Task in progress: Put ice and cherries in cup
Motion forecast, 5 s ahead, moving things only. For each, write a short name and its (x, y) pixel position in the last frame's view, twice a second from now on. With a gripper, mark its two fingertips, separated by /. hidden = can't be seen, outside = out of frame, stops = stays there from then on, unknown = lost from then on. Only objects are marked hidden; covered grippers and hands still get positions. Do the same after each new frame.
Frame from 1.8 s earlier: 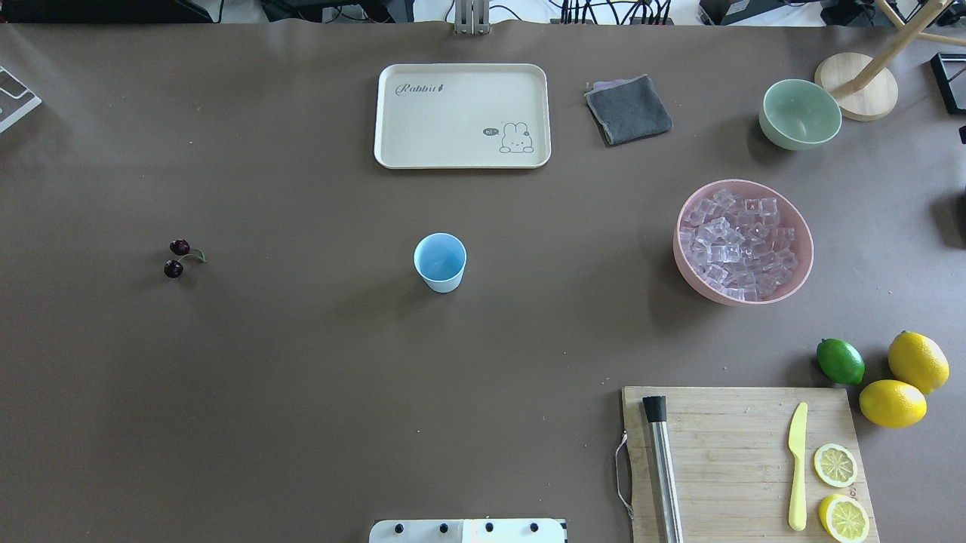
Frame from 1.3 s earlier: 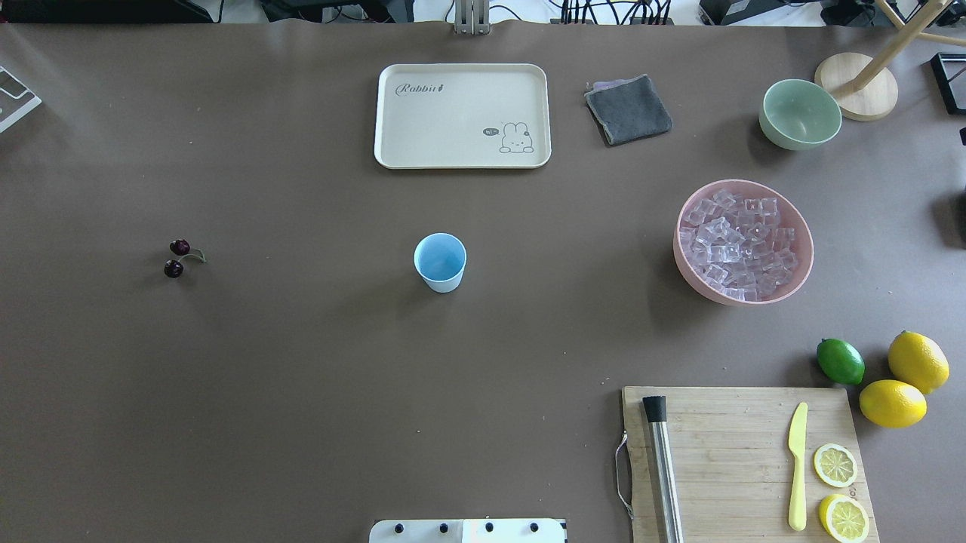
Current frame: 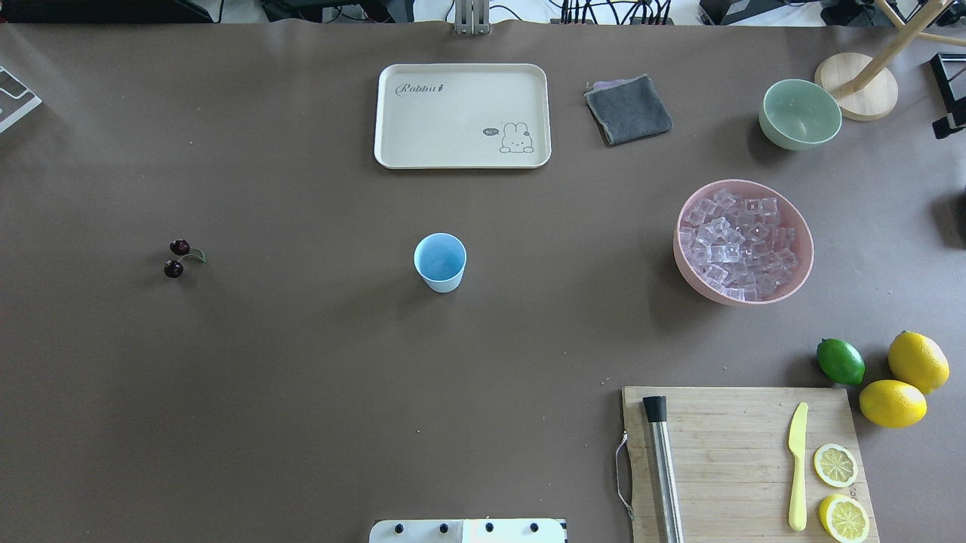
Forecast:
clear ice cube: (722, 250) (722, 250) (722, 250) (722, 250) (722, 250) (722, 250) (722, 250) (720, 250) (717, 250) (723, 244) (736, 221)
robot's right gripper: (937, 132)/outside (826, 158)/(884, 151) (726, 206)/(785, 207) (700, 229)/(758, 232) (704, 227)/(762, 234) (697, 240)/(754, 247) (697, 242)/(755, 249) (695, 241)/(746, 248) (699, 245)/(726, 250) (709, 236)/(736, 241) (724, 209)/(751, 216)

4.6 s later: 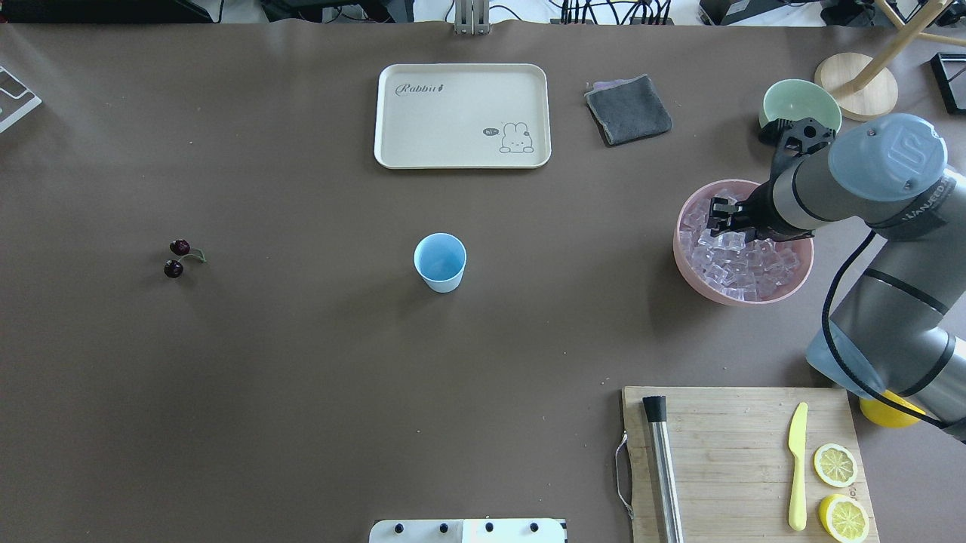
clear ice cube: (727, 238) (728, 213) (660, 191) (586, 208) (512, 225) (452, 241) (443, 251) (438, 261) (437, 270) stops
robot's right gripper: (715, 229)/(742, 235) (718, 201)/(745, 208) (641, 178)/(669, 184) (548, 182)/(577, 186) (471, 207)/(500, 209) (432, 229)/(461, 230) (426, 239)/(454, 239) (421, 248)/(454, 247) (415, 230)/(474, 228) (522, 186)/(580, 185) (648, 184)/(705, 183)

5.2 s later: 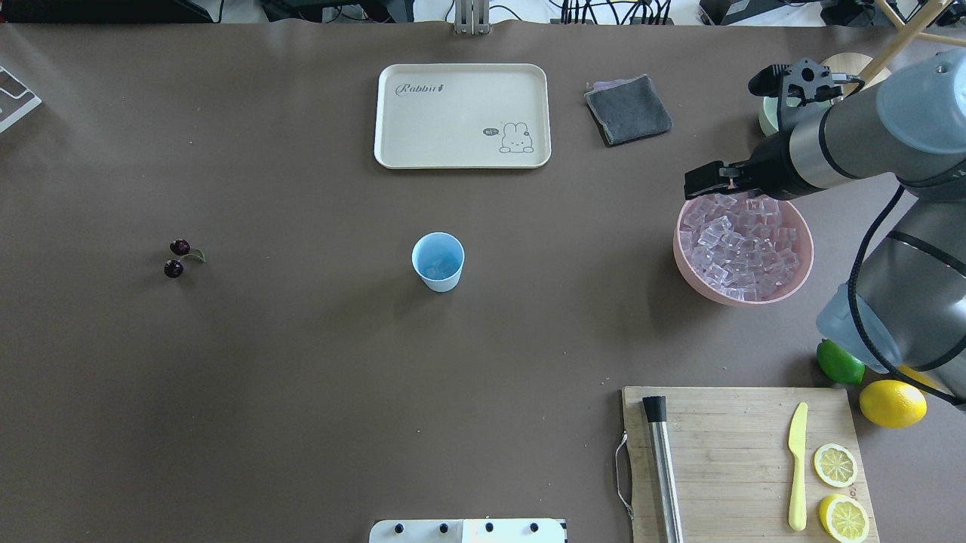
clear ice cube: (720, 241) (720, 241) (720, 241) (720, 241) (720, 241) (720, 243) (723, 242) (728, 229) (692, 206) (593, 194) (502, 213)
robot's right gripper: (689, 193)/(747, 191) (736, 217)/(795, 213) (718, 228)/(776, 223) (698, 233)/(755, 228) (700, 235)/(751, 229) (708, 234)/(737, 231) (716, 233)/(734, 231) (724, 221)/(742, 219) (692, 194)/(710, 193) (578, 179)/(597, 179) (488, 203)/(507, 203)

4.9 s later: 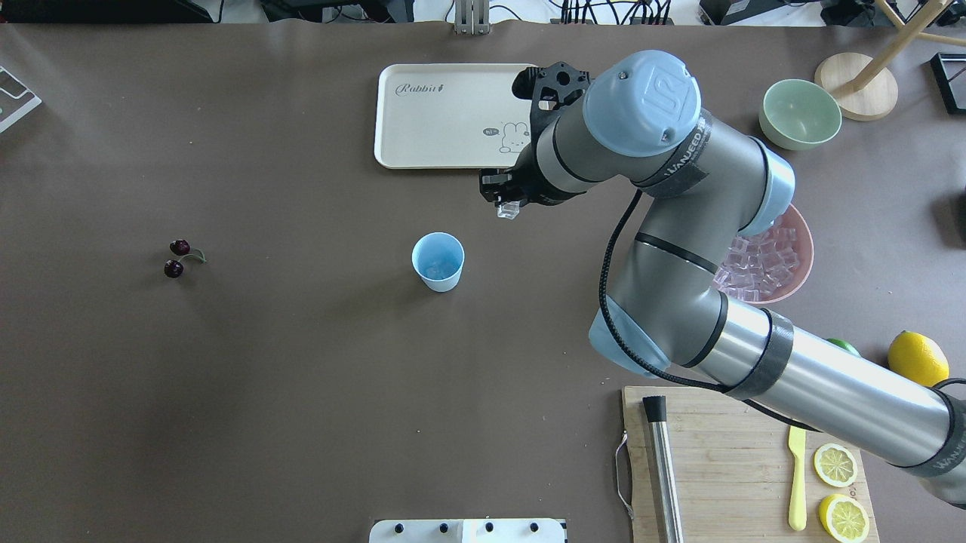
clear ice cube: (509, 210) (460, 231) (443, 252) (433, 269) stops
robot's left gripper: outside outside outside outside outside outside/(43, 82) (107, 137)/(160, 142) (158, 190)/(207, 201) (152, 210)/(198, 225) (162, 225)/(202, 239) (162, 239)/(198, 254)
robot's right gripper: (499, 199)/(518, 199) (449, 221)/(467, 220) (428, 237)/(446, 236) (420, 238)/(456, 236) (492, 185)/(549, 187) (660, 134)/(713, 132) (771, 131)/(822, 127) (791, 130)/(842, 126) (809, 120)/(861, 116) (818, 111)/(871, 108) (830, 101)/(884, 98)

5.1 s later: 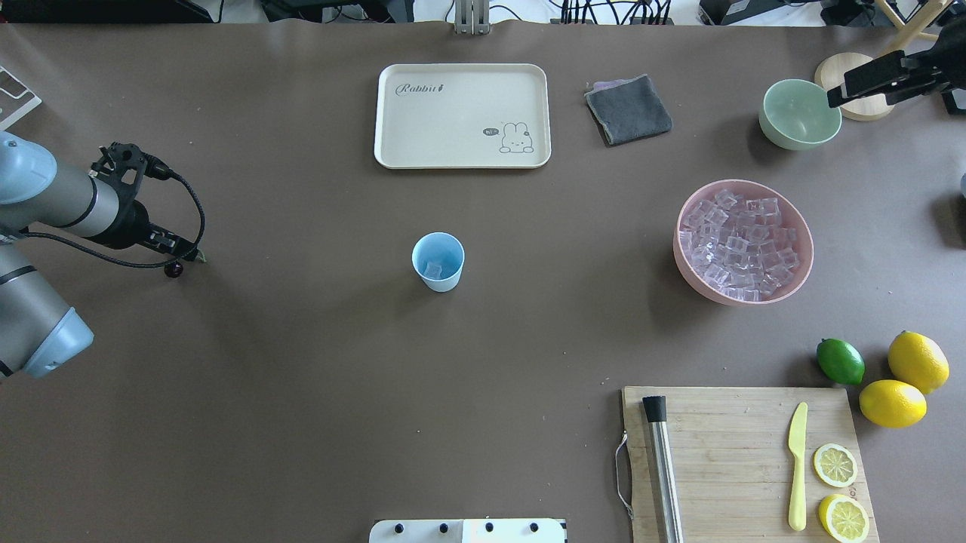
pair of dark cherries: (181, 258) (183, 259) (201, 241) (242, 202) (313, 192) (387, 221) (425, 242) (439, 256) stops
robot's left gripper: (161, 241)/(196, 255) (176, 245)/(195, 253) (186, 234)/(199, 240) (221, 182)/(235, 186) (295, 167)/(310, 170) (369, 206)/(385, 210) (417, 222)/(433, 226) (424, 232)/(444, 238) (391, 205)/(445, 219) (286, 157)/(339, 164) (147, 129)/(201, 136)
robot's right gripper: (831, 100)/(885, 98) (838, 102)/(893, 99) (840, 105)/(895, 102) (832, 112)/(887, 109) (825, 118)/(880, 114) (824, 121)/(878, 116) (823, 127)/(878, 122) (826, 131)/(881, 126) (826, 131)/(881, 125) (833, 136)/(888, 132) (888, 134)/(946, 128)

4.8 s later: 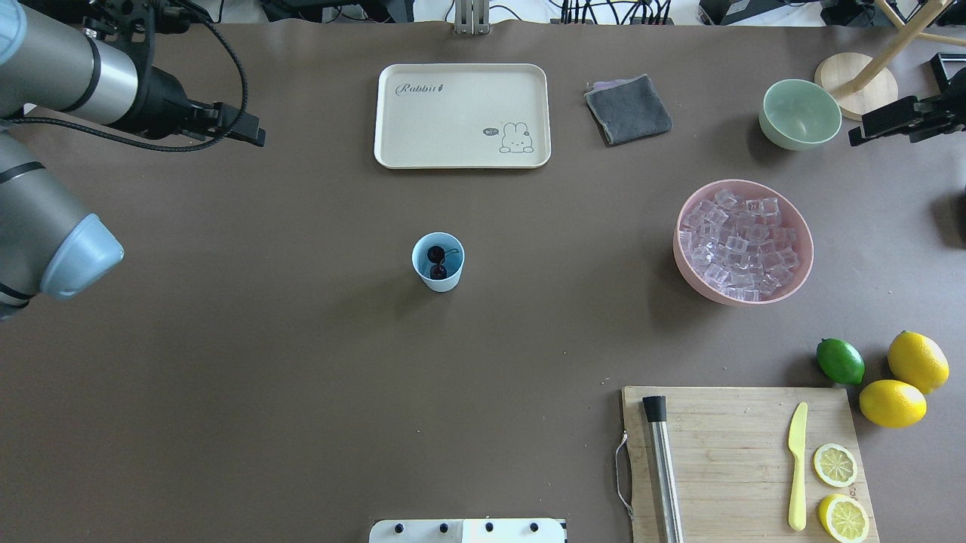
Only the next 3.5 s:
robot's left gripper: (208, 135)/(261, 140) (52, 125)/(106, 135) outside outside outside outside outside outside
robot's right gripper: (855, 139)/(911, 135) (935, 131)/outside outside outside outside (962, 126)/outside outside outside

